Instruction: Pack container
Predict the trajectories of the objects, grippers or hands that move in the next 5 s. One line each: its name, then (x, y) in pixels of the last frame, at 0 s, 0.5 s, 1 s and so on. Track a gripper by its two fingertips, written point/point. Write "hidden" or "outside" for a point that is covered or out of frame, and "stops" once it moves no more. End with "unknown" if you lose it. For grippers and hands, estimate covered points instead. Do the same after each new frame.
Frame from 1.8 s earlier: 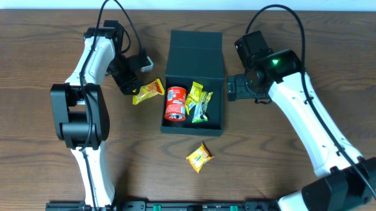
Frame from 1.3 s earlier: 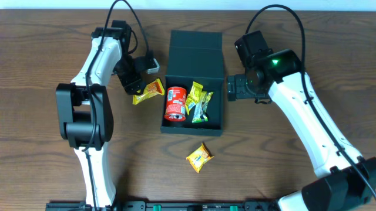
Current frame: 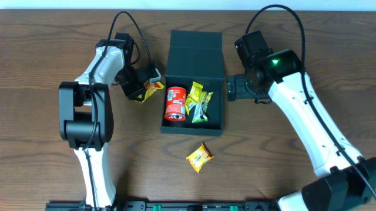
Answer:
long yellow-orange snack packet: (149, 91) (149, 90) (148, 77) (148, 64) (173, 80) (198, 96) (203, 100) stops
left gripper: (144, 100)/(137, 86) (144, 98)/(139, 88) (143, 88)/(138, 77) (143, 77)/(137, 66) (165, 85)/(156, 71) (187, 93)/(174, 77) (176, 93)/(164, 72) (156, 90)/(147, 66) (147, 108)/(139, 82) (147, 118)/(137, 92) (147, 122)/(136, 95)
right gripper: (230, 98)/(238, 75) (230, 97)/(238, 74) (229, 96)/(237, 73) (229, 95)/(237, 72) (231, 94)/(239, 70) (234, 93)/(241, 69) (237, 106)/(245, 82) (241, 124)/(250, 97) (224, 158)/(237, 136) (209, 167)/(228, 152) (196, 160)/(218, 161)

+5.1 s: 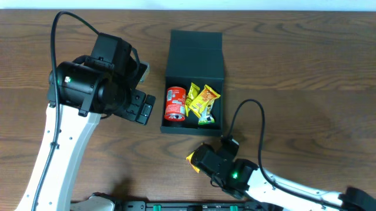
small yellow cracker packet: (199, 157) (199, 157) (199, 157) (199, 156) (199, 156) (192, 128) (214, 114) (207, 119) stops
left gripper: (147, 122)/(136, 95) (147, 122)/(136, 95) (147, 122)/(136, 95) (146, 122)/(136, 95) (146, 121)/(136, 94) (146, 121)/(136, 94) (146, 121)/(136, 94) (149, 115)/(138, 89) (155, 96)/(145, 70) (157, 64)/(150, 46) (155, 58)/(150, 51)
right gripper: (194, 158)/(216, 163) (191, 150)/(210, 164) (192, 150)/(209, 163) (192, 149)/(208, 161) (193, 149)/(206, 159) (190, 117)/(203, 127) (208, 106)/(221, 118) (210, 97)/(221, 115) (233, 89)/(241, 96) (252, 86)/(259, 71) (243, 68)/(245, 63)

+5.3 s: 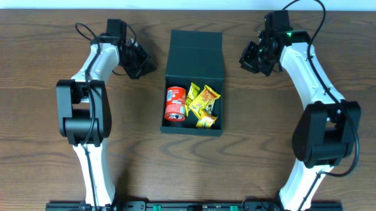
small yellow cracker packet: (206, 120) (206, 120) (206, 120) (206, 120) (205, 120) (206, 116) (206, 114) (208, 112) (208, 112) (207, 112) hidden
dark green box with hinged lid: (193, 84) (193, 84) (193, 84) (193, 84) (192, 84) (192, 79) (190, 67) (191, 63) (191, 71) (193, 90) (193, 100)
left gripper: (156, 69)/(154, 66) (158, 68)/(156, 65) (166, 67)/(164, 64) (165, 67)/(164, 64) (164, 67)/(163, 64) (163, 62)/(162, 59) (164, 59)/(163, 56) (167, 54)/(167, 51) (173, 52)/(173, 49) (177, 50)/(177, 47) (178, 56)/(178, 53)
right gripper: (241, 66)/(240, 61) (240, 65)/(239, 60) (232, 67)/(232, 62) (223, 69)/(223, 65) (222, 70)/(222, 66) (220, 64)/(220, 60) (219, 59)/(219, 56) (220, 58)/(220, 54) (220, 57)/(220, 54) (224, 62)/(224, 59) (225, 66)/(225, 63)

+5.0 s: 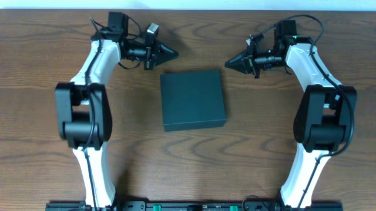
dark green box with hinged lid: (193, 100) (193, 100) (193, 100) (192, 100) (191, 100) (190, 99) (194, 95) (197, 92) stops
left gripper: (178, 56)/(178, 53) (135, 81)/(134, 77) (129, 119)/(127, 108) (142, 114)/(141, 110) (151, 105)/(150, 101) (159, 97)/(158, 93) (163, 94)/(163, 90) (167, 91)/(166, 87) (167, 89)/(167, 85) (162, 84)/(161, 80) (146, 69)/(145, 66)
right gripper: (225, 66)/(225, 63) (247, 83)/(247, 80) (256, 102)/(257, 88) (240, 104)/(240, 100) (229, 104)/(230, 100) (221, 102)/(222, 98) (225, 97)/(225, 93) (229, 91)/(229, 88) (228, 84)/(229, 81) (229, 80)/(229, 76) (235, 83)/(235, 79)

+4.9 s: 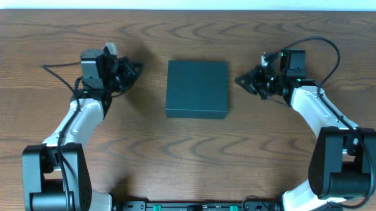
dark green box with hinged lid: (197, 90) (197, 89) (197, 89) (197, 86) (197, 82) (196, 77) (196, 74) (196, 80) (197, 84) (195, 87) (193, 88)
left gripper: (144, 67)/(143, 64) (153, 77)/(153, 74) (163, 87)/(162, 84) (167, 88)/(166, 85) (166, 83)/(166, 79) (166, 77)/(165, 74) (165, 73)/(165, 70) (166, 82)/(166, 78) (167, 87)/(166, 84) (154, 91)/(153, 88) (126, 102)/(120, 99)
right gripper: (236, 82)/(236, 79) (232, 87)/(233, 83) (229, 91)/(230, 88) (228, 90)/(228, 86) (227, 83)/(228, 80) (226, 77)/(227, 74) (226, 76)/(226, 73) (227, 84)/(227, 81) (227, 88)/(227, 85) (230, 92)/(231, 88) (257, 102)/(261, 98)

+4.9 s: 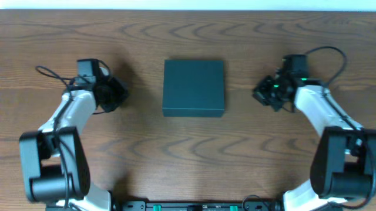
left gripper: (129, 96)/(128, 92) (112, 128)/(90, 126) (103, 148)/(63, 148) (125, 121)/(82, 117) (129, 122)/(88, 119) (132, 123)/(94, 120) (133, 127)/(97, 125) (130, 137)/(98, 135) (128, 141)/(99, 140) (122, 122)/(86, 124) (121, 118)/(86, 121)
right gripper: (253, 96)/(253, 91) (273, 127)/(295, 122) (288, 146)/(327, 140) (281, 115)/(322, 109) (270, 120)/(309, 112) (260, 124)/(295, 115) (254, 126)/(287, 117) (255, 125)/(287, 119) (256, 124)/(287, 120) (264, 114)/(301, 107) (263, 118)/(298, 111)

